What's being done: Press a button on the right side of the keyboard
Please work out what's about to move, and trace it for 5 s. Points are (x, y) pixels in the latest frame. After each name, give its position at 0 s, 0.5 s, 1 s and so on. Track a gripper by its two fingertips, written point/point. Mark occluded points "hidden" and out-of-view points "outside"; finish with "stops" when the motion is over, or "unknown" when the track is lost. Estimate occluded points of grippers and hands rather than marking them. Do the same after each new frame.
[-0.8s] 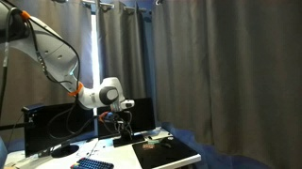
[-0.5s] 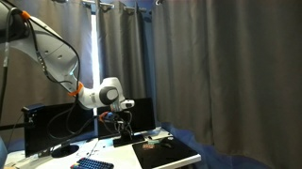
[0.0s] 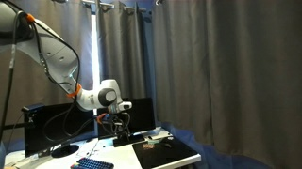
gripper: (130, 139)/(120, 138) (111, 151)/(99, 151) (108, 157)/(102, 157) (109, 158)/(108, 158) (108, 158)/(108, 158) (107, 160)/(107, 160) (107, 161)/(107, 161) stops

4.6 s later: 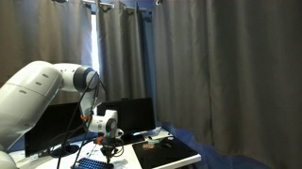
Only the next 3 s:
gripper: (109, 162)/(109, 162) (110, 161)/(109, 161) (112, 157)/(109, 157) (115, 153)/(107, 153) (120, 146)/(107, 147) (117, 138)/(103, 139) (116, 135)/(102, 136)

